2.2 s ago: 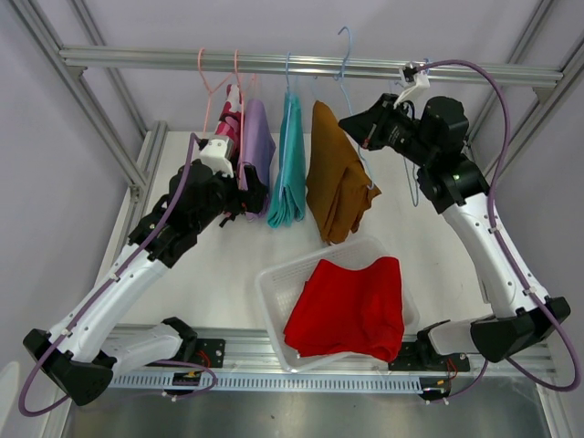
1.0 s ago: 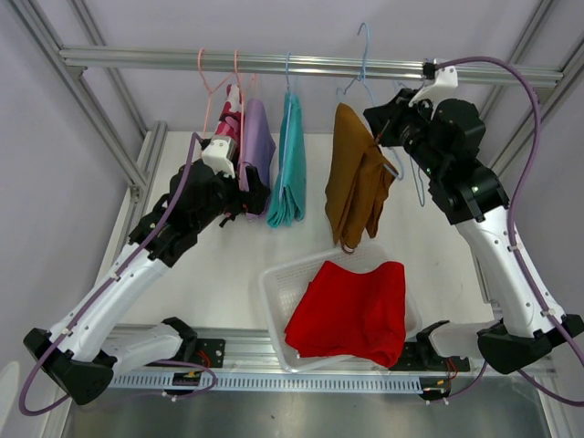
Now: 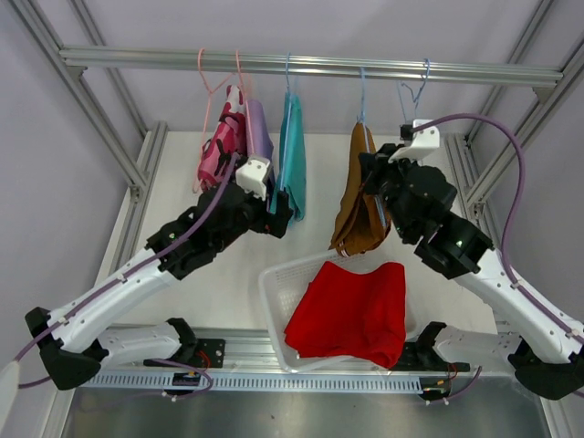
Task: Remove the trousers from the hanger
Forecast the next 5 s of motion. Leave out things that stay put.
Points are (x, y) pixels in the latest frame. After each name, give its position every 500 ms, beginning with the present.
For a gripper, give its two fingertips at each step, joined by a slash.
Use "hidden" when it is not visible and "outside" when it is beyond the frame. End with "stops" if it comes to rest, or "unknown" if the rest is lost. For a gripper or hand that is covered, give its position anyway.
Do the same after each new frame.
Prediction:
brown trousers: (361, 195) (354, 199) (359, 199) (364, 199) (367, 201) (368, 200) (360, 195) (362, 193) (347, 196) (339, 202) (350, 211)
light blue wire hanger: (370, 153) (369, 155) (375, 155) (378, 156) (377, 159) (381, 167) (383, 173) (388, 177) (385, 183) (385, 187) (390, 186)
robot's left gripper: (259, 197)/(292, 211) (285, 209)/(318, 227) (324, 217)/(357, 232) (331, 210)/(365, 222) (341, 212)/(375, 223) (347, 201)/(381, 211) (367, 203)/(375, 205) (376, 201)/(376, 201) (364, 201)/(364, 201) (346, 200)/(347, 200) (352, 175)/(352, 175)
robot's right gripper: (363, 152)/(363, 152) (370, 154)/(370, 154) (369, 156)/(369, 156) (374, 156)/(374, 156) (369, 162)/(369, 162) (374, 171)/(374, 171) (372, 180)/(372, 180) (382, 187)/(382, 187) (390, 197)/(390, 197) (383, 194)/(383, 194) (390, 189)/(390, 189)

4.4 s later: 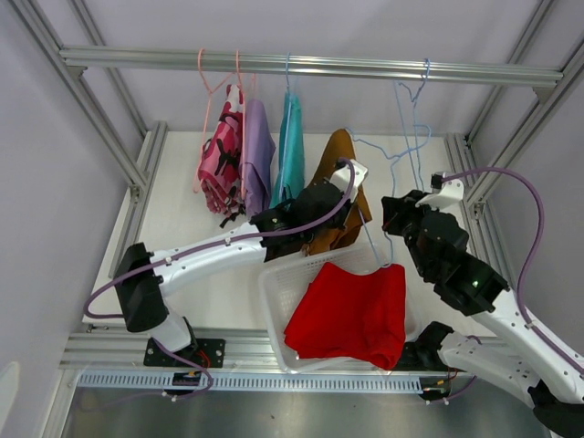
brown trousers: (336, 199) (347, 209) (355, 212) (349, 194) (349, 191) (349, 189) (354, 184) (357, 185) (366, 191) (374, 192) (377, 194)
light blue wire hanger: (383, 187) (388, 186) (389, 180) (375, 159) (368, 159) (367, 159) (375, 162) (377, 168) (383, 177) stops
robot's left gripper: (350, 200)/(350, 200) (352, 181)/(353, 181) (339, 192)/(359, 208) (328, 203)/(356, 228) (332, 205)/(360, 228) (335, 213)/(361, 236) (336, 216)/(356, 237) (334, 212)/(353, 230) (338, 208)/(359, 223) (361, 214)/(375, 222) (379, 221)/(379, 221)
robot's right gripper: (385, 197)/(385, 197) (390, 185)/(390, 185) (381, 186)/(381, 186) (373, 155)/(373, 155) (363, 160)/(363, 160) (362, 161)/(362, 161) (370, 163)/(370, 163) (373, 171)/(373, 171) (373, 184)/(373, 184) stops

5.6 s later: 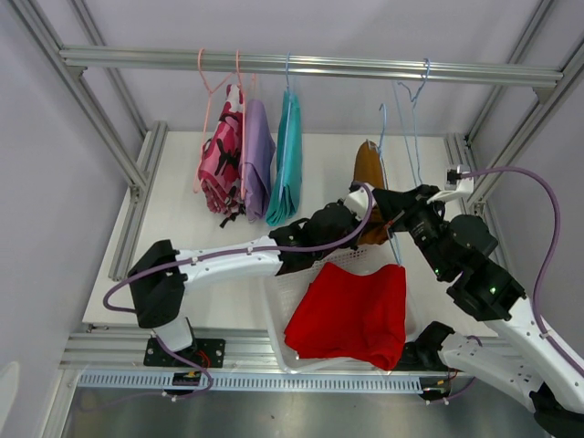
brown trousers: (370, 195) (346, 198) (331, 199) (330, 198) (326, 196) (316, 195) (310, 196) (303, 194) (292, 200) (304, 158) (303, 174)
light blue wire hanger: (384, 183) (375, 178) (368, 179) (369, 180) (364, 175) (358, 167) (356, 161) (352, 158) (338, 179) (326, 208) (326, 226)
robot's left gripper: (367, 222)/(367, 222) (349, 215)/(349, 215) (332, 215)/(332, 215) (331, 215)/(331, 215) (323, 210)/(323, 210) (311, 204)/(311, 204) (304, 198)/(304, 198) (295, 196)/(295, 196) (282, 202)/(282, 202) (308, 127)/(308, 127) (281, 143)/(281, 143)
robot's right gripper: (375, 188)/(375, 188) (368, 181)/(368, 181) (363, 185)/(363, 185) (364, 188)/(364, 188) (358, 182)/(358, 182) (352, 174)/(352, 174) (347, 168)/(347, 168) (346, 165)/(346, 165) (332, 166)/(332, 166) (319, 233)/(319, 233) (325, 240)/(325, 240)

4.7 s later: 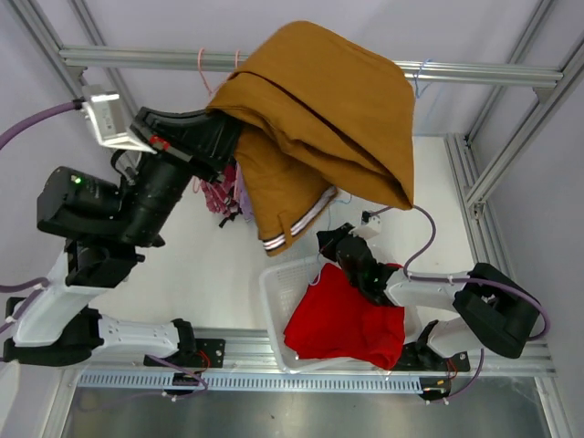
brown trousers: (315, 128) (296, 205) (273, 215) (263, 238) (269, 261) (299, 271) (316, 290) (323, 293) (328, 296) (333, 298) (335, 299)
light blue wire hanger: (321, 223) (328, 228) (335, 221) (341, 211) (353, 209) (363, 212) (374, 216) (379, 216) (381, 218) (381, 221) (386, 223)
robot's left gripper: (252, 101)/(252, 101) (288, 170)/(288, 170) (233, 180)/(233, 180) (241, 220)/(241, 220) (247, 232)/(247, 232) (310, 269)/(310, 269) (340, 298)/(340, 298) (358, 314)/(378, 343) (336, 286)/(360, 314) (322, 296)/(351, 312) (332, 303)/(363, 316)
robot's right gripper: (320, 235)/(320, 235) (332, 242)/(332, 242) (344, 236)/(344, 236) (358, 229)/(358, 229) (371, 229)/(371, 229) (377, 227)/(377, 227) (381, 225)/(381, 225) (384, 225)/(384, 225) (384, 227)/(384, 227) (385, 233)/(385, 233) (387, 235)/(387, 235)

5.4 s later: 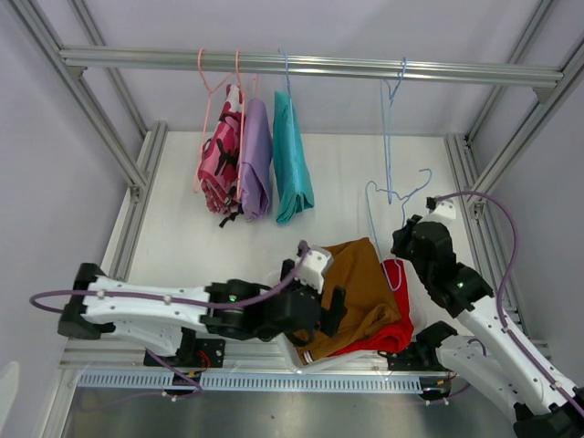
light blue wire hanger: (392, 224) (414, 214) (419, 183) (424, 156) (427, 141) (427, 138) (429, 138) (432, 139) (439, 161) (441, 165) (435, 144)
robot's left gripper: (312, 290)/(345, 309) (271, 216)/(305, 227) (260, 198)/(289, 202) (235, 183)/(261, 180) stops
robot's right gripper: (396, 233)/(396, 233) (414, 223)/(414, 223) (419, 192)/(419, 192) (426, 170)/(426, 170) (429, 153)/(429, 153) (428, 149)/(428, 149) (442, 145)/(442, 145) (446, 145)/(446, 145) (448, 169)/(448, 169) (446, 172)/(446, 172) (451, 146)/(451, 146)

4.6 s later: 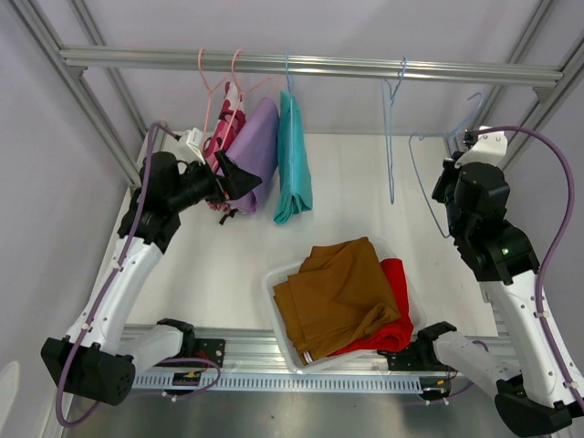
light blue wire hanger: (442, 164) (433, 139) (424, 125) (412, 126) stops
robot's left gripper: (239, 183)/(260, 179) (239, 184)/(260, 180) (240, 184)/(260, 180) (240, 184)/(261, 180) (241, 185)/(261, 181) (241, 185)/(261, 181) (233, 181)/(255, 180) (229, 177)/(252, 177) stops
robot's right gripper: (448, 170)/(448, 170) (447, 145)/(447, 145) (430, 137)/(430, 137) (422, 136)/(422, 136) (406, 157)/(416, 156) (416, 165)/(447, 167) (382, 175)/(413, 173) (344, 162)/(376, 155) (305, 154)/(331, 145) (291, 141)/(308, 134) (277, 132)/(288, 124)

